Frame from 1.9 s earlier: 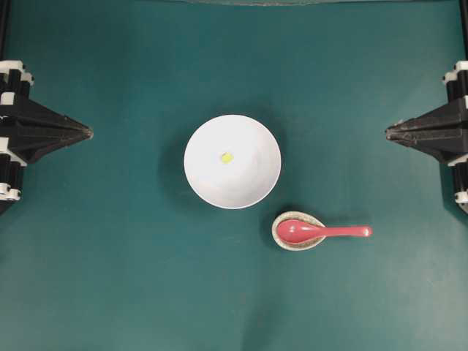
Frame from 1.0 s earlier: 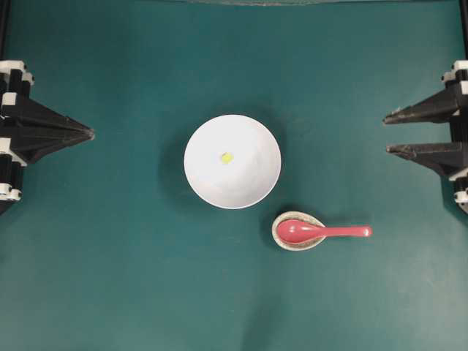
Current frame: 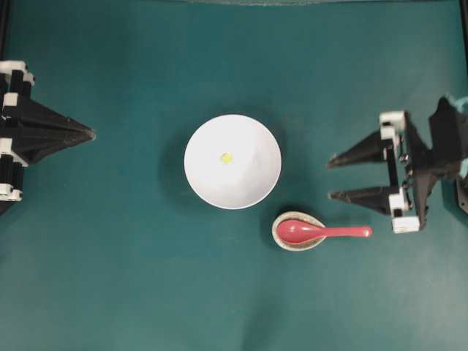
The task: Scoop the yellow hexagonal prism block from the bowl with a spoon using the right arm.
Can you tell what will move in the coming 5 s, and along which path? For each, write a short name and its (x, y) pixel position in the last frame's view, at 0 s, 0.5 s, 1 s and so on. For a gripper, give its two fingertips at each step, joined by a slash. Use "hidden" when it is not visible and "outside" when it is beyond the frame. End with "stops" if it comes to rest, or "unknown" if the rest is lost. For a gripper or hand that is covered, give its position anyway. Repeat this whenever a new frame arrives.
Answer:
red spoon: (320, 231) (320, 231) (320, 231) (320, 231) (320, 231) (320, 231) (320, 231) (319, 225) (318, 214) (300, 180) (282, 158)
robot's right gripper: (338, 205)/(333, 156) (343, 235)/(336, 189) (345, 243)/(340, 200) (341, 251)/(337, 211) (339, 247)/(336, 208) (340, 246)/(337, 211) (339, 242)/(337, 216) (340, 242)/(338, 216) (338, 226)/(336, 198) (320, 187)/(321, 159) (299, 161)/(302, 137)

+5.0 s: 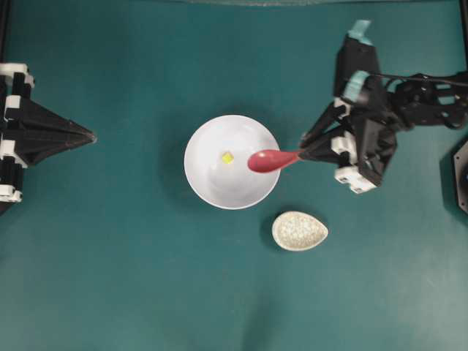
red spoon: (284, 158) (268, 159) (266, 155) (257, 156) (250, 155) (243, 154) (232, 149) (228, 150) (226, 151) (232, 152) (237, 143)
yellow hexagonal block: (227, 157) (227, 157) (227, 157) (227, 157) (220, 156) (214, 154) (202, 150) (198, 151) (197, 152) (205, 153) (208, 143)
robot's right gripper: (302, 161)/(304, 136) (281, 162)/(284, 138) (277, 160)/(282, 136) (265, 162)/(269, 138) (261, 162)/(265, 138) (249, 157)/(254, 133) (239, 153)/(245, 129) (235, 154)/(240, 130) (233, 155)/(238, 131) (238, 157)/(243, 133) (249, 158)/(253, 133)

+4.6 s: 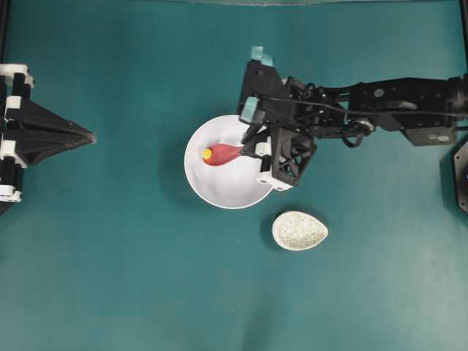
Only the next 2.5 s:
red spoon: (234, 153) (238, 141) (242, 129) (247, 121) (252, 118) (258, 116)
yellow hexagonal block: (207, 154) (209, 140) (210, 127) (214, 118) (220, 116) (226, 114)
robot's right gripper: (242, 158)/(246, 133) (249, 155)/(254, 130) (255, 140)/(259, 113) (275, 131)/(279, 101) (280, 130)/(284, 100) (280, 130)/(284, 100)

